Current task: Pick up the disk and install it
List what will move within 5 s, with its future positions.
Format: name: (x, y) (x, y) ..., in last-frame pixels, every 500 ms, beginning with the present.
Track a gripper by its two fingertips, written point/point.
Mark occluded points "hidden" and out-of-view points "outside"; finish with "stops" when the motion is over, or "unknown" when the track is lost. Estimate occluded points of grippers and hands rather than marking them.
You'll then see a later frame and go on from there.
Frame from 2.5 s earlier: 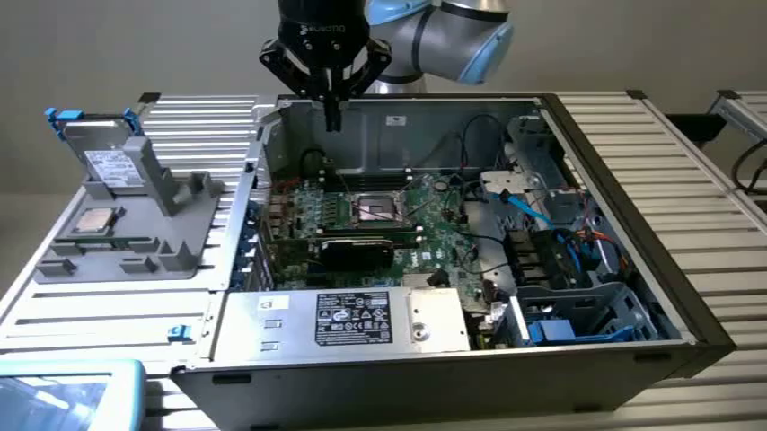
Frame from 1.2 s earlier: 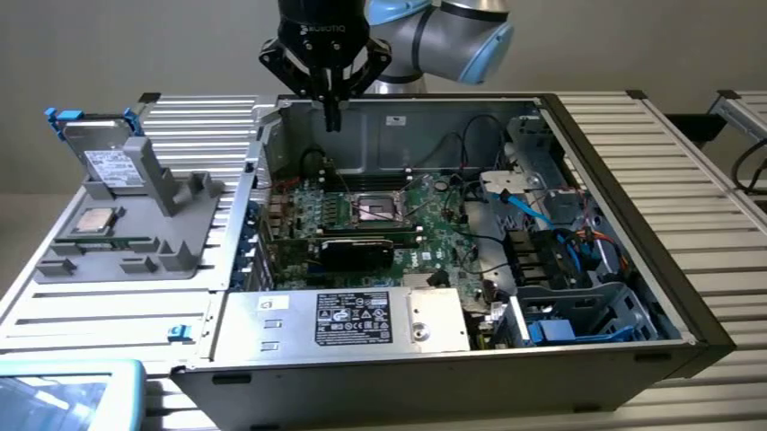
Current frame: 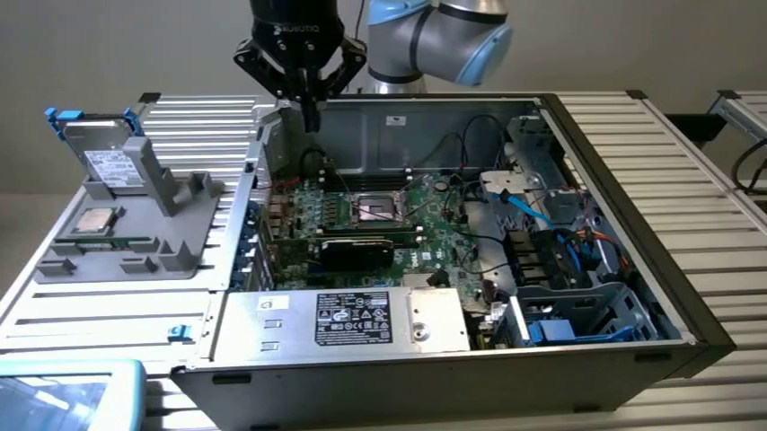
gripper: (315, 129)/(314, 129) (296, 130)/(295, 130) (275, 131)/(275, 131) (255, 132)/(255, 132) (236, 131)/(235, 131) (222, 127)/(221, 127) (203, 125)/(203, 125) (185, 124)/(184, 124) (166, 124)/(165, 124) (147, 124)/(147, 124) (129, 124)/(129, 124)

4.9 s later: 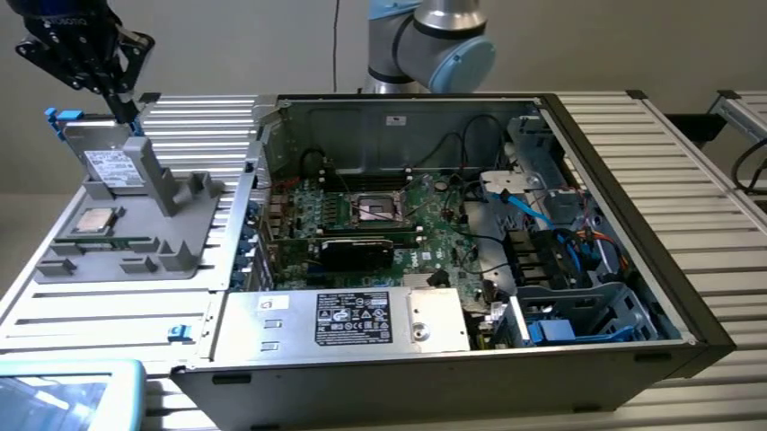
gripper: (133, 124)/(132, 124) (116, 123)/(116, 123) (107, 120)/(106, 120) (100, 116)/(100, 116) (97, 111)/(97, 111) (97, 106)/(96, 106) (98, 101)/(97, 101) (91, 97)/(91, 97) (79, 96)/(79, 96) (74, 94)/(73, 94) (74, 93)/(73, 93)

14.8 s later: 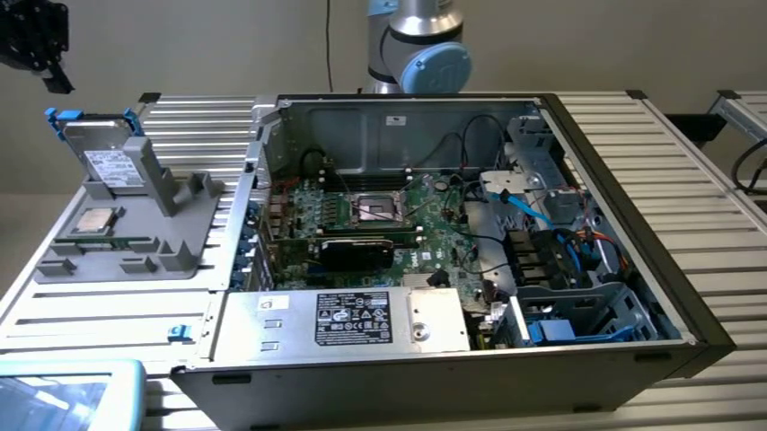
gripper: (66, 98)/(66, 98) (66, 98)/(66, 98) (66, 98)/(66, 98) (67, 98)/(67, 98) (67, 98)/(67, 98) (69, 96)/(64, 101) (73, 93)/(60, 104) (75, 91)/(55, 109) (74, 95)/(54, 115) (78, 101)/(57, 121) (81, 107)/(62, 127)

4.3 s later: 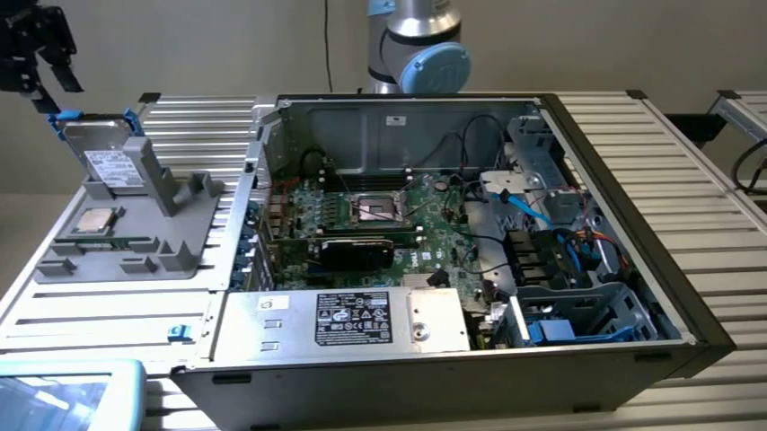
gripper: (76, 99)/(56, 119) (79, 104)/(60, 125) (83, 110)/(64, 130) (85, 115)/(68, 135) (88, 120)/(72, 141) (92, 125)/(76, 145) (94, 130)/(80, 151) (97, 135)/(83, 155) stops

